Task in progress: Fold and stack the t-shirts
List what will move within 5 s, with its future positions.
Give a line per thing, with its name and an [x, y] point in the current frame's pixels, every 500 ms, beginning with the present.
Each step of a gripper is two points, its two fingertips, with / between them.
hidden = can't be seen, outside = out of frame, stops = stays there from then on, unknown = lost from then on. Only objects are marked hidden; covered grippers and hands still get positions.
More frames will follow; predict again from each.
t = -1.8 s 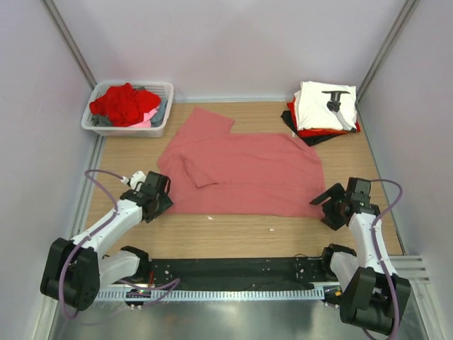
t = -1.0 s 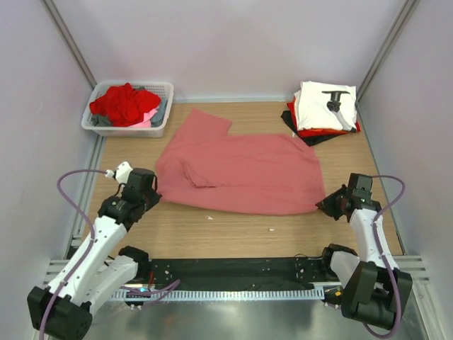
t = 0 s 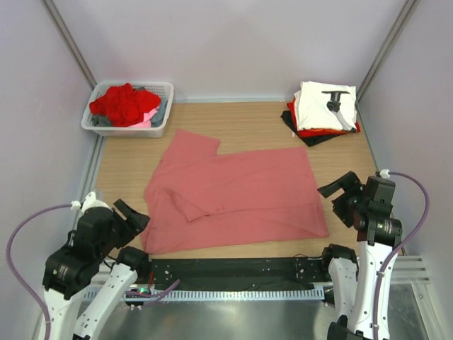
robot's left gripper: [134, 227]/[148, 216] [160, 215]/[164, 212] [167, 228]/[167, 228] [166, 228]/[166, 228] [166, 227]/[166, 227] [166, 215]/[171, 212] [153, 195]/[163, 190] [132, 191]/[150, 184] [125, 162]/[147, 154] [166, 120]/[182, 116] [181, 139]/[196, 138]
robot's right gripper: [320, 189]/[334, 209] [233, 178]/[235, 178] [188, 219]/[188, 219] [186, 222]/[186, 222] [209, 180]/[209, 180] [215, 181]/[219, 180] [185, 218]/[190, 216] [175, 227]/[180, 225] [176, 223]/[191, 217] [239, 170]/[263, 168] [263, 193]/[288, 192]

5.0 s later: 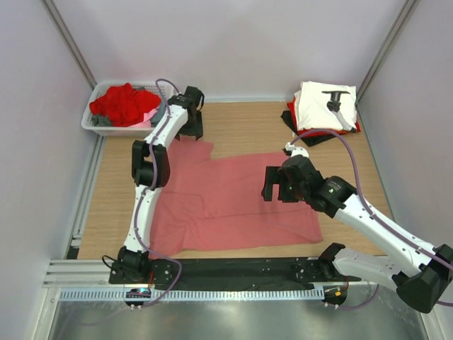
salmon pink t-shirt: [224, 200] [224, 200] [225, 201] [225, 201] [225, 201] [225, 201] [225, 201] [225, 201] [226, 199] [227, 201] [227, 211]
robot's left gripper: [181, 140]/[196, 139] [188, 140]/[192, 140] [189, 144]/[189, 144] [191, 145]/[191, 145] [190, 148]/[190, 148] [189, 144]/[189, 144] [188, 143]/[188, 143] [184, 143]/[184, 143] [182, 141]/[182, 141] [170, 152]/[170, 152] [167, 175]/[167, 175]
robot's right gripper: [263, 193]/[288, 192] [269, 188]/[294, 190] [283, 155]/[301, 162] [286, 148]/[301, 153] [294, 149]/[295, 149] [291, 151]/[303, 155] [292, 151]/[306, 155] [292, 152]/[293, 152] [293, 151]/[293, 151] [300, 145]/[300, 145] [307, 166]/[307, 166]

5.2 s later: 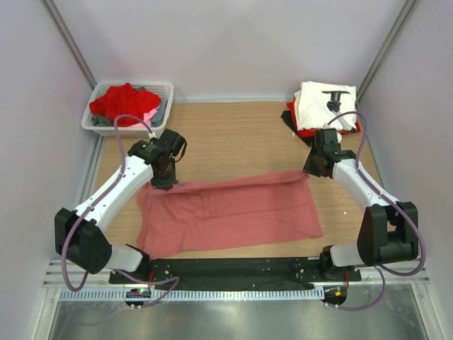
salmon pink t-shirt: [227, 215] [229, 217] [229, 217] [229, 216] [234, 206] [231, 200] [229, 199] [229, 199] [230, 190] [233, 171] [233, 171]
robot's left gripper: [166, 188]/[166, 188] [165, 212]/[175, 212] [163, 210]/[180, 208] [176, 213]/[186, 212] [199, 178]/[206, 179] [231, 137]/[251, 139] [193, 133]/[216, 132] [179, 191]/[200, 191] [161, 193]/[184, 193] stops
robot's right gripper: [308, 171]/[308, 171] [305, 188]/[321, 196] [291, 171]/[312, 180] [268, 187]/[289, 191] [257, 221]/[277, 225] [208, 221]/[231, 217] [254, 166]/[277, 172] [234, 142]/[252, 146] [224, 134]/[239, 137] [224, 110]/[239, 117] [229, 109]/[248, 115]

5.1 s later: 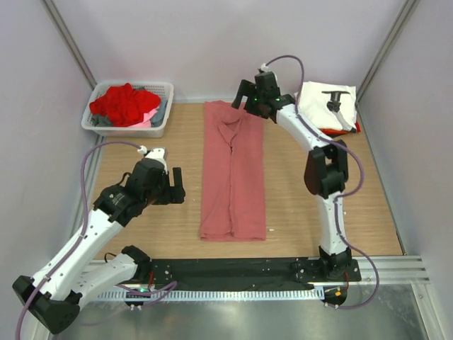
salmon pink t-shirt: [233, 171] [233, 171] [233, 171] [233, 171] [232, 174] [232, 173] [233, 155] [233, 152] stops
robot's left gripper: [161, 193]/[184, 192] [181, 220]/[199, 215] [189, 234]/[205, 229] [196, 234]/[206, 230] [199, 237]/[199, 236] [203, 225]/[203, 225] [202, 179]/[202, 179] [205, 157]/[205, 157] [204, 151]/[206, 151] [189, 141]/[203, 138] [207, 172]/[215, 170]
robot's right gripper: [233, 105]/[253, 112] [266, 192]/[286, 199] [263, 230]/[274, 234] [260, 233]/[263, 235] [266, 233]/[266, 233] [260, 224]/[260, 224] [266, 172]/[266, 172] [267, 156]/[267, 156] [260, 149]/[261, 149] [260, 135]/[277, 141] [247, 168]/[250, 169]

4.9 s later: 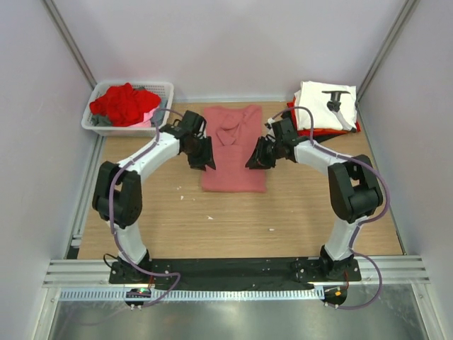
salmon pink t-shirt: [233, 150] [233, 151] [235, 159] [238, 166] [238, 166] [238, 166] [238, 166] [238, 167] [238, 169] [238, 174] [237, 170]
robot's left gripper: [206, 169]/[214, 167] [206, 191]/[212, 189] [207, 199]/[213, 198] [192, 201]/[209, 201] [195, 217]/[212, 214] [204, 215]/[218, 211] [206, 215]/[215, 212] [215, 214]/[224, 212] [219, 215]/[219, 214] [215, 220]/[216, 220] [216, 204]/[216, 204]
robot's right gripper: [247, 165]/[250, 167] [250, 185]/[251, 185] [256, 192]/[257, 193] [258, 189]/[274, 192] [270, 198]/[288, 203] [272, 203]/[284, 207] [273, 205]/[277, 206] [273, 207]/[274, 208] [273, 209]/[274, 210] [276, 211]/[277, 212] [276, 191]/[277, 191]

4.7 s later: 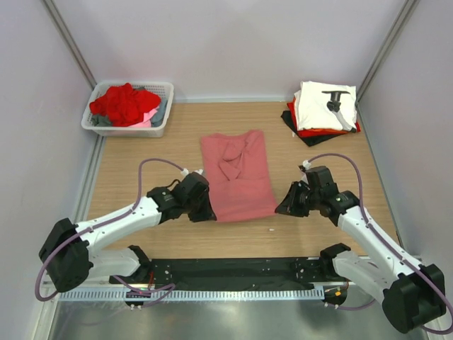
salmon pink t-shirt: [238, 177] [236, 165] [236, 159] [234, 150] [234, 150] [232, 151] [231, 152] [253, 130] [281, 104] [298, 98] [311, 95]
robot's left gripper: [214, 217]/[215, 217] [214, 191]/[214, 191] [210, 162]/[211, 162] [193, 136]/[208, 126] [197, 140]/[215, 130] [198, 143]/[215, 136] [205, 146]/[222, 140] [160, 165]/[185, 160] [151, 195]/[176, 190] stops
robot's right gripper: [277, 210]/[278, 210] [273, 175]/[274, 176] [268, 147]/[269, 147] [251, 110]/[266, 120] [253, 125]/[269, 135] [245, 131]/[257, 139] [246, 140]/[246, 141] [261, 125]/[262, 125] [282, 84]/[283, 85] [293, 79]/[294, 79] [329, 69]/[330, 69]

